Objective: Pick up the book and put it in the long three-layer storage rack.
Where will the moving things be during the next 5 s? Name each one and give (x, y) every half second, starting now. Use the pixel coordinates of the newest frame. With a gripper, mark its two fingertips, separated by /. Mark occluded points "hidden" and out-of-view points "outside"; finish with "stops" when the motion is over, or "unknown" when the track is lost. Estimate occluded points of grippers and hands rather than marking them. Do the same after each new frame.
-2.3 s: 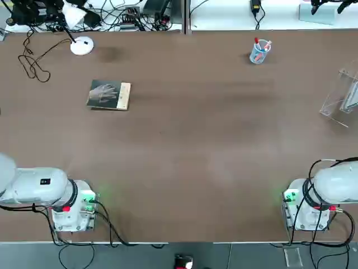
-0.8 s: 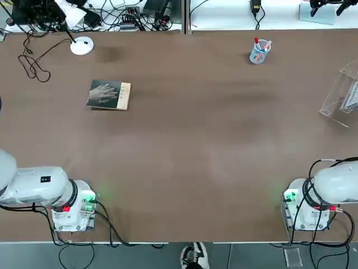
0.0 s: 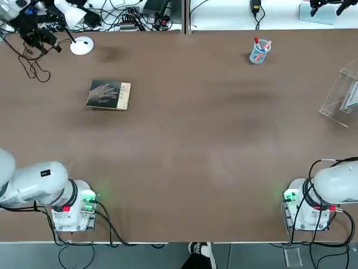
left gripper: (60, 51)/(46, 53) (68, 62)/(57, 67) (75, 70)/(67, 77) (80, 74)/(74, 82) (83, 76)/(79, 84) (84, 73)/(81, 82) (89, 77)/(86, 86) (91, 78)/(88, 87) (93, 80)/(90, 88) (95, 81)/(91, 89) (96, 81)/(92, 88)

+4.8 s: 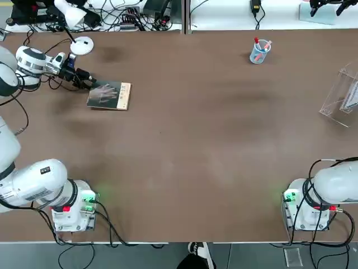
left gripper: (96, 81)/(92, 89) (97, 81)/(92, 88) (97, 82)/(93, 89) (97, 83)/(93, 89) (98, 84)/(94, 89) (98, 84)/(94, 89) (98, 85)/(94, 89) (98, 85)/(95, 89) stops

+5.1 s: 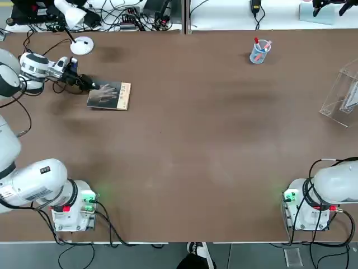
dark book with a hand on its cover: (109, 95) (110, 95) (110, 94) (111, 89) (119, 80) (134, 66) (152, 61) (170, 55) (195, 51) (211, 42) (218, 40)
left gripper: (100, 87)/(97, 90) (99, 87)/(98, 89) (98, 84)/(97, 87) (100, 79)/(98, 81) (107, 69)/(106, 71) (123, 56)/(121, 59) (140, 50)/(138, 53) (157, 44)/(156, 47) (180, 41)/(179, 44) (195, 34)/(194, 36) (200, 33)/(200, 35)
right gripper: (314, 16)/(340, 16) (314, 16)/(340, 15) (314, 15)/(340, 15) (317, 13)/(344, 13) (321, 11)/(349, 11) (321, 11)/(349, 10) (317, 14)/(345, 13) (314, 17)/(341, 17) (302, 21)/(326, 23) (295, 15)/(314, 26) (295, 10)/(307, 26)

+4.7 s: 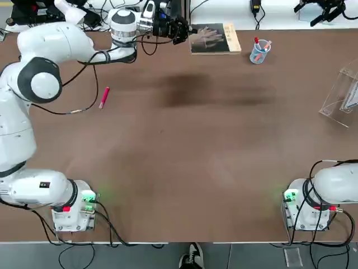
dark book with a hand on its cover: (215, 39) (220, 41) (229, 50) (232, 50) (233, 49) (234, 49) stops
left gripper: (197, 31)/(197, 34) (202, 34)/(202, 36) (212, 41)/(211, 44) (215, 42)/(214, 45) (216, 42)/(215, 45) (216, 41)/(216, 44) stops
right gripper: (295, 11)/(311, 25) (294, 9)/(304, 27) (284, 18)/(290, 34) (283, 15)/(285, 34) (289, 14)/(287, 34) (291, 16)/(287, 35) (281, 22)/(278, 42) (271, 32)/(269, 52) (260, 37)/(260, 56) (255, 39)/(256, 59) (256, 39)/(256, 61)

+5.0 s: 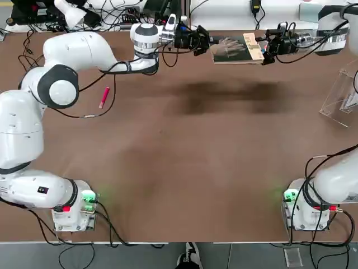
dark book with a hand on its cover: (237, 49) (237, 49) (237, 48) (237, 48) (237, 48) (237, 47) (241, 42) (257, 35) (277, 33) (291, 41) (304, 47)
left gripper: (219, 41)/(218, 44) (219, 41)/(218, 44) (219, 40)/(218, 43) (219, 40)/(218, 43) (219, 39)/(218, 43) (219, 34)/(216, 45) (215, 24)/(211, 44) (210, 30)/(200, 46) (202, 32)/(189, 43) (181, 28)/(166, 35) (164, 25)/(149, 32)
right gripper: (256, 39)/(256, 61) (252, 44)/(249, 64) (249, 48)/(247, 65) (249, 51)/(257, 64) (249, 52)/(255, 58) (250, 49)/(256, 56) (254, 43)/(259, 49) (271, 33)/(275, 38) (289, 29)/(292, 34) (301, 34)/(304, 38) (313, 38)/(315, 42)

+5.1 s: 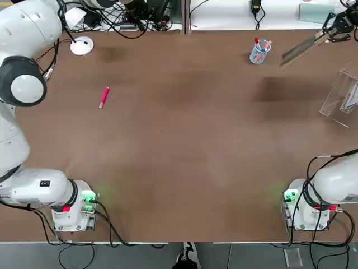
dark book with a hand on its cover: (307, 48) (317, 52) (327, 53) (339, 54) (348, 57) (354, 60) (355, 63) (354, 69) (355, 74) (356, 78) (356, 80)
left gripper: (161, 25)/(145, 31) (149, 24)/(134, 28) (132, 20)/(116, 25) (108, 20)/(94, 26) (89, 21)/(74, 26) (82, 23)/(66, 28) (77, 25)/(61, 30) (75, 26)/(60, 30) (72, 28)/(57, 32) (73, 29)/(57, 32) (74, 30)/(58, 32)
right gripper: (315, 39)/(318, 43) (326, 43)/(328, 47) (336, 44)/(339, 48) (349, 47)/(352, 50) outside outside outside outside outside outside outside

